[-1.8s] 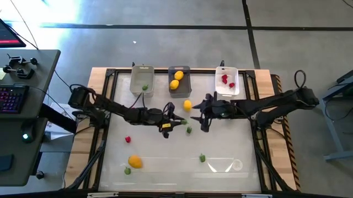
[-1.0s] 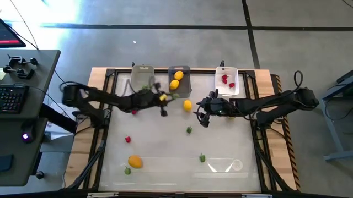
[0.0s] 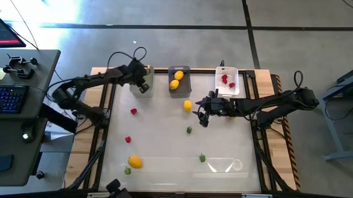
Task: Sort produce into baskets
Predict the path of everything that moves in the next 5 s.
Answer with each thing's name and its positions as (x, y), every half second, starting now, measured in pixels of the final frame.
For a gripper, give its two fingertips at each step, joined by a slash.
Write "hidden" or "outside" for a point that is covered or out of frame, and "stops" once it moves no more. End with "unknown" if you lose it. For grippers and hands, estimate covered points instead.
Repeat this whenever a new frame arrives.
robot's left gripper: (142, 79)/(143, 81) (144, 78)/(147, 82) (152, 80)/(154, 84) (150, 119)/(149, 121) (131, 139)/(130, 140) (128, 154)/(126, 159) (126, 162)/(123, 168) (128, 166)/(124, 171) (131, 170)/(126, 174) (128, 170)/(127, 172) (124, 155)/(124, 157)

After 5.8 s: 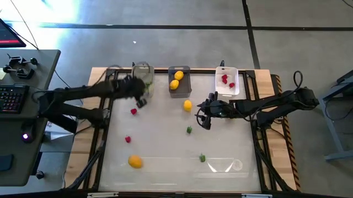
robot's left gripper: (143, 90)/(143, 91) (145, 80)/(145, 81) (146, 78)/(148, 81) (150, 76)/(153, 80) (148, 78)/(151, 82) (148, 79)/(151, 83) stops
robot's right gripper: (195, 115)/(197, 106) (195, 114)/(197, 106) (195, 114)/(197, 106) (192, 114)/(195, 107) (187, 108)/(195, 102) (183, 107)/(192, 100) (185, 106)/(191, 101) (175, 98)/(180, 94) (180, 79)/(185, 77) (181, 81)/(187, 79) (179, 82)/(187, 78)

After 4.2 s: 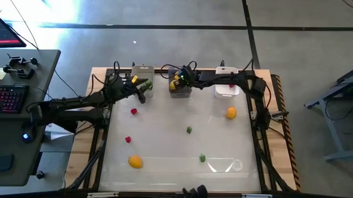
robot's left gripper: (148, 80)/(151, 84) (148, 80)/(151, 84) (148, 81)/(151, 85) (148, 81)/(151, 86) (147, 96)/(149, 101) (138, 104)/(141, 108) (131, 107)/(134, 111) (131, 109)/(133, 111) (136, 110)/(136, 110) (134, 112)/(133, 116) (131, 113)/(129, 116)
robot's right gripper: (181, 81)/(186, 79) (180, 82)/(187, 78) (179, 80)/(184, 76) (177, 94)/(177, 94) (181, 106)/(181, 106) (186, 105)/(186, 105) stops

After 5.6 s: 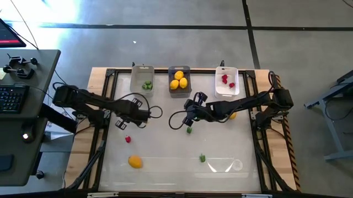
robot's left gripper: (132, 111)/(129, 115) (131, 111)/(128, 115) (133, 115)/(133, 115) (165, 120)/(165, 121) (176, 114)/(176, 115) (176, 111)/(176, 112) (176, 116)/(176, 117) (176, 116)/(176, 118) (176, 109)/(176, 116) stops
robot's right gripper: (186, 105)/(186, 105) (186, 105)/(186, 105) (187, 107)/(187, 107) (186, 111)/(186, 111) (180, 112)/(180, 112) (180, 115)/(181, 112) (177, 120)/(179, 114) (177, 118)/(178, 116) (179, 114)/(179, 113) (210, 85)/(210, 84) (224, 79)/(224, 79)

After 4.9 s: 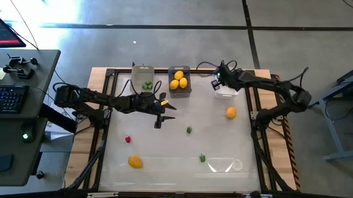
green pepper: (189, 130) (189, 130) (189, 130) (189, 130) (189, 130) hidden hidden (175, 105) (160, 112) stops
robot's left gripper: (176, 110)/(175, 118) (176, 110)/(175, 118) (175, 107)/(174, 115) (170, 116)/(170, 120) (169, 122)/(169, 124) (168, 122)/(168, 124) (163, 121)/(163, 122) (157, 119)/(157, 120) (157, 119)/(157, 120) (155, 117)/(155, 118) (155, 118)/(155, 118)
robot's right gripper: (223, 78)/(223, 78) (224, 83)/(224, 82) (219, 85)/(225, 81) (201, 99)/(204, 95) (193, 123)/(194, 120) (189, 134)/(192, 124) (188, 134)/(190, 126) (188, 131)/(189, 129) (182, 123)/(183, 120) (170, 117)/(173, 109) (160, 114)/(163, 107)

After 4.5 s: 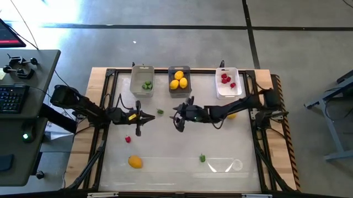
green pepper: (160, 112) (160, 112) hidden hidden (151, 97) (147, 86) (146, 86) (147, 88) stops
robot's left gripper: (155, 117)/(155, 118) (155, 118)/(155, 118) (153, 116)/(153, 116) (148, 109)/(148, 109) (143, 105)/(143, 105) stops
robot's right gripper: (170, 117)/(173, 109) (160, 114)/(163, 107) (159, 113)/(162, 107) (159, 110)/(160, 108) (148, 95)/(149, 94) (148, 87)/(148, 86) (147, 87)/(151, 82) (150, 83)/(150, 83) (151, 91)/(151, 91) (176, 105)/(176, 105) (213, 116)/(213, 115)

